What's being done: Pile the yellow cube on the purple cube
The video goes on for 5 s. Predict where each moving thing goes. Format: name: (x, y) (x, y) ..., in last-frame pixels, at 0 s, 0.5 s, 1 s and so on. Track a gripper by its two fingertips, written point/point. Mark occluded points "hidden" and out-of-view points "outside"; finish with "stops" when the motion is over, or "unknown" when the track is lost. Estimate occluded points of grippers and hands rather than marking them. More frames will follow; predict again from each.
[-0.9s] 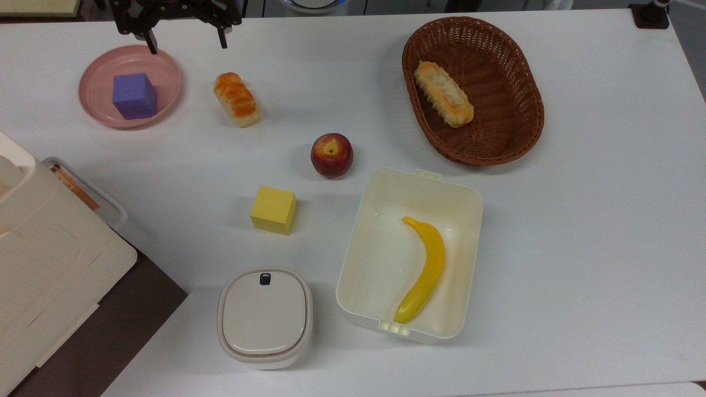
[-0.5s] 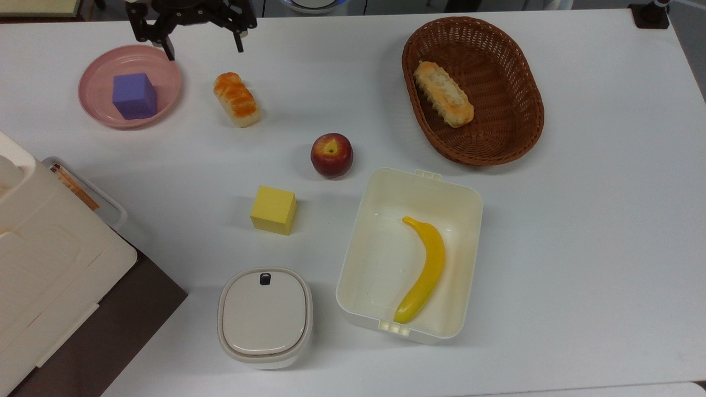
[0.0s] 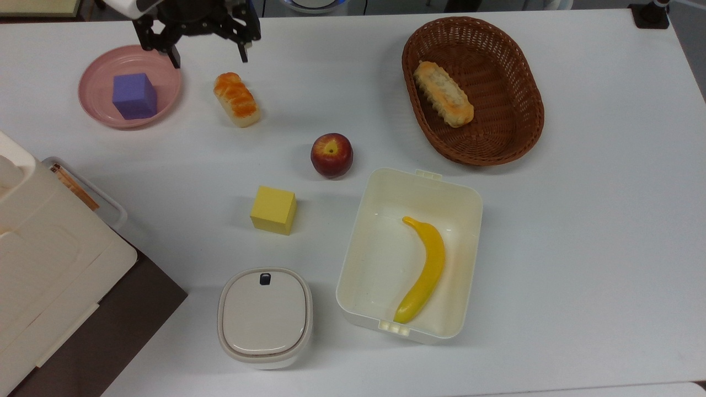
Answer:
yellow cube: (274, 210) (274, 210) (274, 210) (274, 210) (267, 207) (218, 140) (162, 98) (139, 81) (135, 67) (124, 66) (115, 68)
gripper: (180, 64)/(241, 59) (202, 125)/(259, 129) (250, 186)/(303, 194) (250, 205)/(299, 213) (254, 209)/(287, 214) (207, 143)/(242, 147) (140, 90)/(176, 94) (119, 82)/(155, 84) (117, 64)/(152, 62) (110, 71)/(143, 69) (96, 69)/(127, 66)

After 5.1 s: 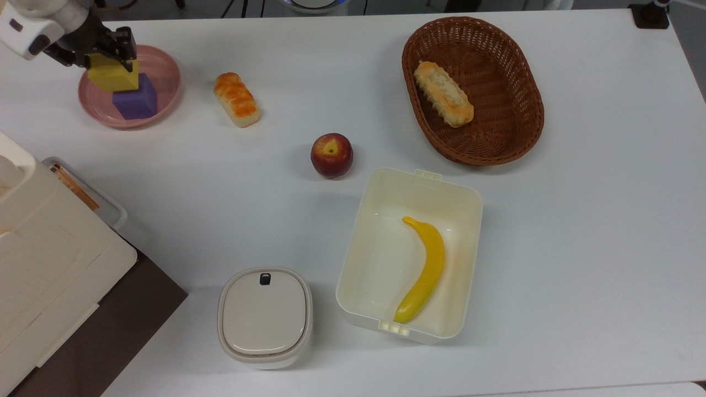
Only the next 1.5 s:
gripper: (97, 72)/(129, 68) (87, 73)/(136, 68) (87, 64)/(143, 60) (166, 74)/(226, 66)

